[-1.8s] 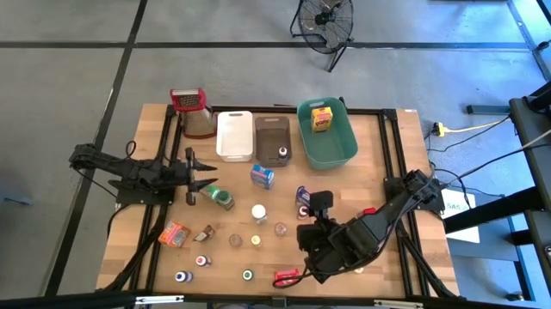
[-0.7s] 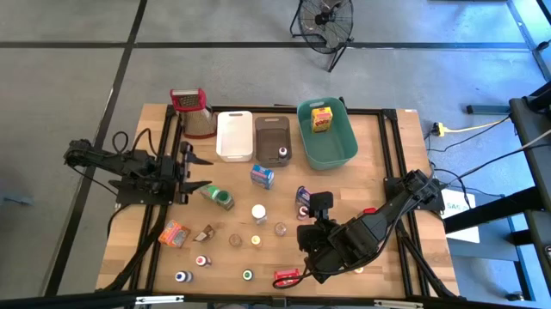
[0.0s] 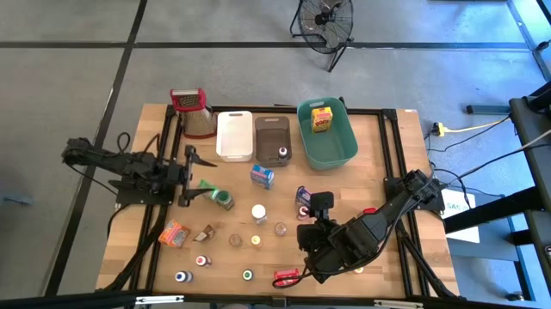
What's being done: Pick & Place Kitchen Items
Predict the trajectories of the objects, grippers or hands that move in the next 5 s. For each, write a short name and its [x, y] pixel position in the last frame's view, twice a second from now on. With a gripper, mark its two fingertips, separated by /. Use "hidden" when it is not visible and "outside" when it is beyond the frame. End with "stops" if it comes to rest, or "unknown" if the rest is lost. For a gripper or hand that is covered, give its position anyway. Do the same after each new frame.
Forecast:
robot's left gripper: [218, 167]/[216, 189] [226, 169]/[222, 190] [234, 185]/[227, 204] [234, 186]/[227, 204] [231, 187]/[224, 205] [230, 187]/[223, 205] [230, 190]/[223, 207] [230, 192]/[223, 207] [229, 194]/[224, 204] [230, 194]/[225, 204] [231, 186]/[226, 197]

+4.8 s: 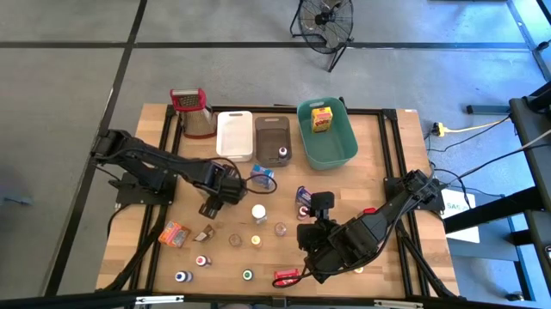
robot's left gripper: [228, 191]/[223, 201] [233, 177]/[228, 188] [235, 145]/[232, 157] [233, 122]/[233, 133] [231, 121]/[232, 130] [235, 120]/[237, 128] [240, 118]/[240, 127] [240, 121]/[241, 130] stops

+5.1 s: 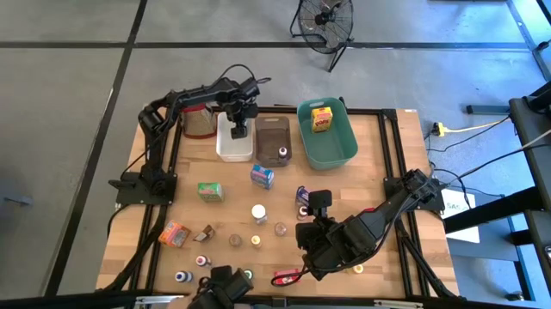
robot's left gripper: [240, 122]/[242, 134] [237, 122]/[239, 135] [227, 123]/[230, 137] [219, 141]/[221, 157] [212, 147]/[215, 163] [213, 153]/[215, 169] stops
robot's right gripper: [305, 224]/[305, 208] [306, 224]/[305, 209] [304, 223]/[304, 201] [301, 207]/[305, 186] [298, 193]/[304, 173] [343, 179]/[353, 163] [317, 189]/[323, 172] [303, 193]/[310, 177] [304, 193]/[313, 178] [303, 196]/[311, 180] [302, 200]/[311, 185]

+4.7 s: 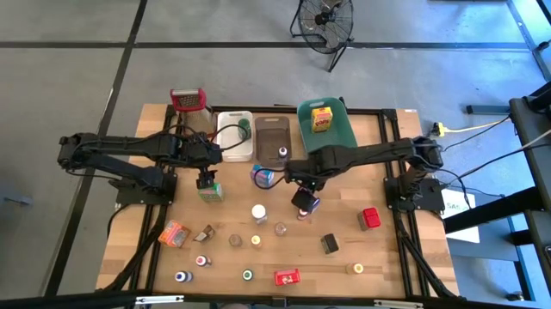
dark blue carton: [307, 200] [307, 200] [309, 198] [313, 195] [308, 179] [310, 144] [335, 134] [343, 136] [332, 133] stops
robot's right gripper: [303, 199]/[311, 183] [303, 201]/[311, 185] [304, 200]/[310, 187] [308, 198]/[311, 190] [312, 180]/[315, 172] [318, 141]/[318, 132] [335, 129]/[335, 120] [346, 132]/[346, 124] [337, 132]/[336, 125] [332, 131]/[331, 125] [331, 132]/[330, 125]

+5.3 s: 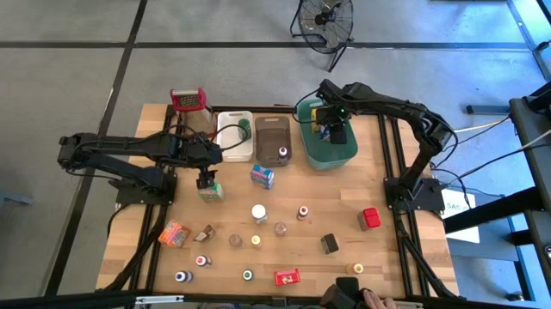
robot's left gripper: [215, 153]/[217, 170] [215, 153]/[217, 170] [215, 153]/[217, 170] [215, 153]/[217, 170] [215, 153]/[217, 170] [217, 152]/[218, 169] [234, 144]/[235, 163] [244, 141]/[247, 160] [247, 148]/[248, 168] [241, 152]/[242, 171] [238, 153]/[239, 172]
robot's right gripper: [331, 132]/[331, 124] [330, 131]/[330, 120] [330, 132]/[331, 121] [331, 128]/[332, 116] [329, 129]/[331, 115] [319, 166]/[317, 151] [310, 187]/[308, 171] [308, 189]/[307, 173] [308, 189]/[307, 173] [311, 212]/[307, 197] [306, 213]/[305, 198]

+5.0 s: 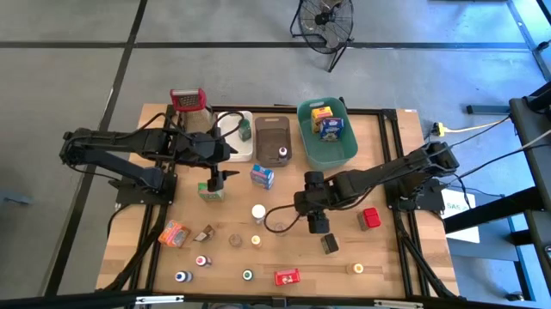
small red bottle with white cap: [303, 213] [303, 213] [301, 213] [300, 211] hidden hidden hidden [282, 131] [282, 134] [283, 137] [284, 139]
robot's right gripper: [306, 213]/[305, 198] [306, 215]/[305, 201] [302, 217]/[300, 204] [302, 215]/[300, 206] [302, 214]/[300, 206] [306, 195]/[305, 186] [289, 145]/[289, 135] [282, 132]/[282, 124] [281, 139]/[281, 132] [284, 140]/[284, 134] [284, 143]/[285, 136]

